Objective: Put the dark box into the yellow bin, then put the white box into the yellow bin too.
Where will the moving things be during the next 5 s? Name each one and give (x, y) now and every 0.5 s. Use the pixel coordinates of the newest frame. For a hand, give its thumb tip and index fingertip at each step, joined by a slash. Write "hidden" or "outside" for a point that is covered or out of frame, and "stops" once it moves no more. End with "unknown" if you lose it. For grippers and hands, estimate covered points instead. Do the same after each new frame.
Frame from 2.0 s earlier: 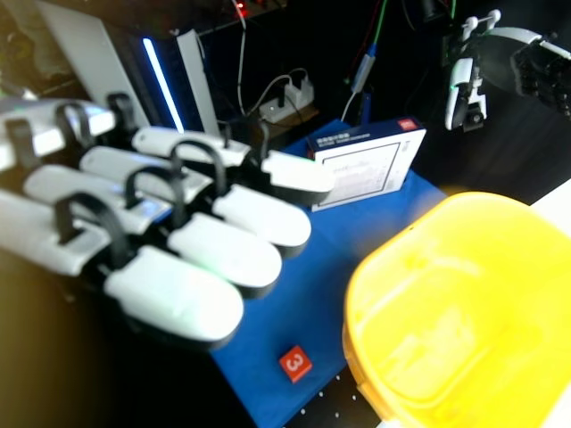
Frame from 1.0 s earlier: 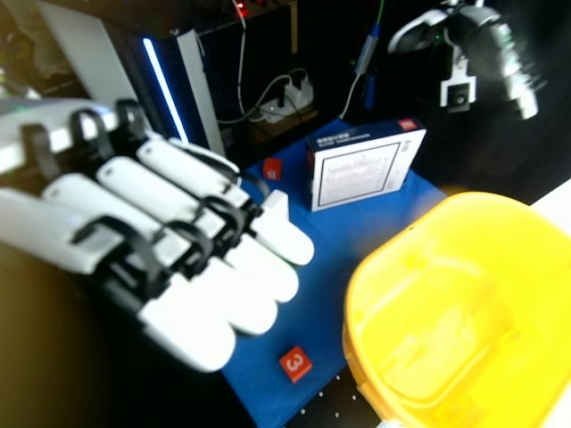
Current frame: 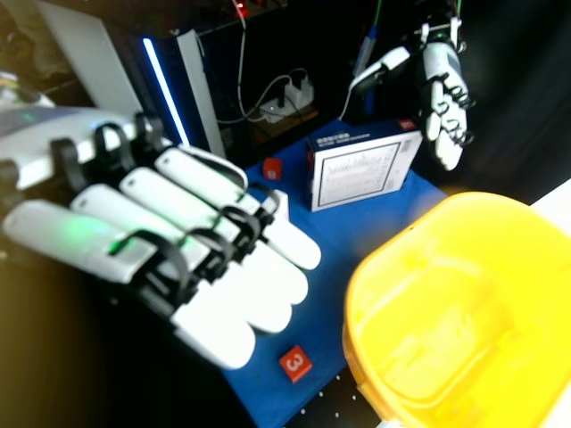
dark blue and white calculator box: (366, 165) (363, 167) (370, 163) (378, 157) (401, 126) (462, 103) (517, 111) (511, 165) (469, 275) (469, 359) (469, 359)
left robot hand: (244, 185)/(317, 260) (243, 190)/(309, 269) (243, 191)/(309, 270) (243, 192)/(309, 270) (249, 186)/(316, 264) (264, 185)/(347, 249) (275, 183)/(367, 240) (288, 175)/(385, 216) (293, 169)/(392, 204) (284, 169)/(382, 186) (252, 185)/(343, 200)
right robot hand: (352, 87)/(450, 167) (366, 128)/(420, 190) (377, 121)/(408, 172) (389, 112)/(402, 151) (418, 74)/(438, 114) (479, 34)/(503, 76) (512, 26)/(560, 76) (502, 83)/(555, 133) (492, 132)/(569, 120) (496, 104)/(569, 94) (492, 101)/(569, 94)

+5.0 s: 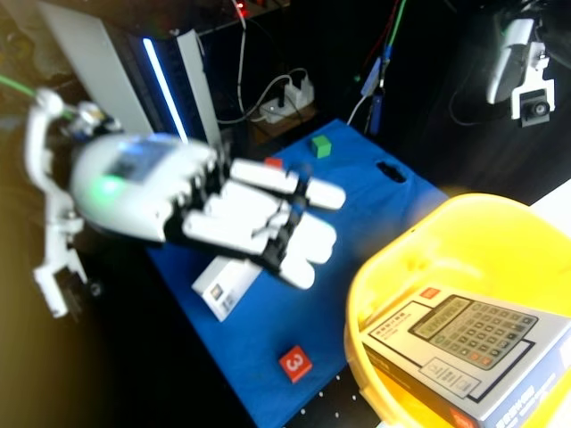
white box: (244, 254) (244, 254) (244, 254) (243, 262) (244, 260) (268, 241) (290, 223) (306, 215) (321, 207) (371, 230) (419, 260)
left robot hand: (252, 185)/(343, 200) (238, 205)/(321, 219) (237, 225)/(313, 235) (246, 237)/(289, 250) (249, 236)/(290, 251) (271, 214)/(316, 231) (293, 193)/(342, 211) (313, 178)/(368, 193) (334, 163)/(394, 174) (382, 180)/(434, 195) (419, 186)/(526, 178)
right robot hand: (492, 101)/(569, 94) (513, 103)/(569, 94) (529, 75)/(569, 80) (527, 80)/(569, 80) (524, 93)/(569, 85) (517, 103)/(569, 92) (510, 112)/(569, 99) (501, 118)/(569, 105) (492, 124)/(569, 111) (458, 140)/(567, 134) (449, 137)/(564, 138)

